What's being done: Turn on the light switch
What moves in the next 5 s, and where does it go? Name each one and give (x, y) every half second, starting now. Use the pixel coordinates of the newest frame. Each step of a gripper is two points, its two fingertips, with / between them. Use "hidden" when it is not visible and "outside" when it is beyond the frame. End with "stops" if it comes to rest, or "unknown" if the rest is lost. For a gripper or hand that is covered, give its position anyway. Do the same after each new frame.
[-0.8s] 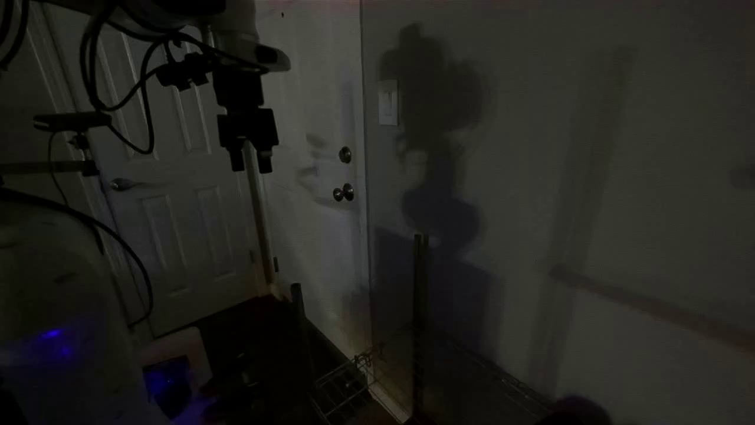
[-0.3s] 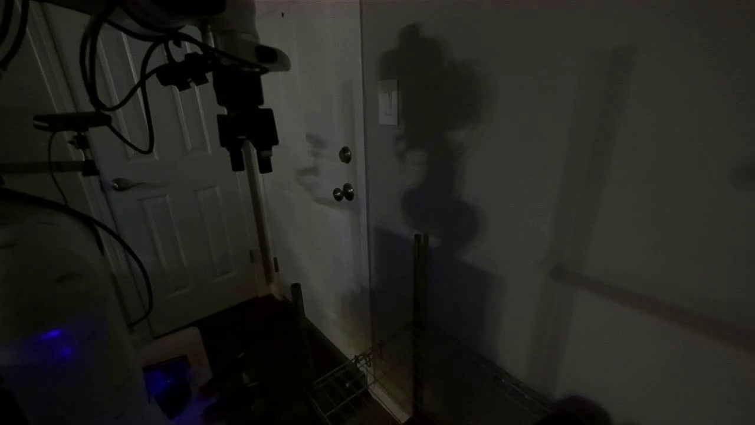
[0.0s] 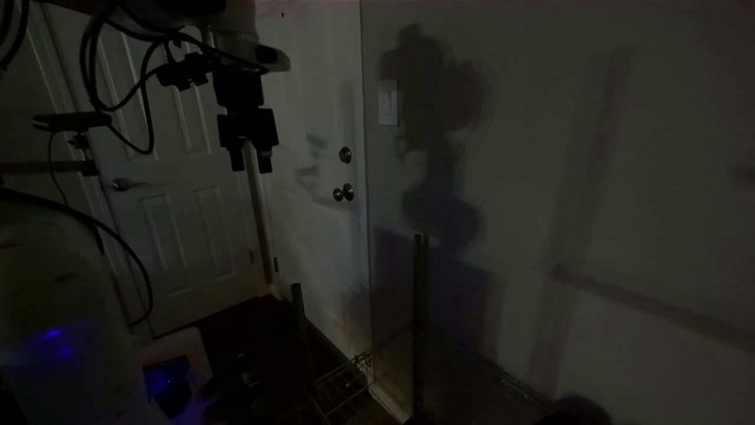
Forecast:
gripper: (265, 173)/(241, 172) (277, 163)/(253, 163) (294, 129)/(273, 131) (311, 114)/(291, 115) (310, 112)/(289, 113) (310, 112)/(289, 113) (319, 116)/(300, 116) (341, 111)/(325, 112) (361, 108)/(353, 109) (369, 103)/(369, 103) (383, 96)/(383, 96)

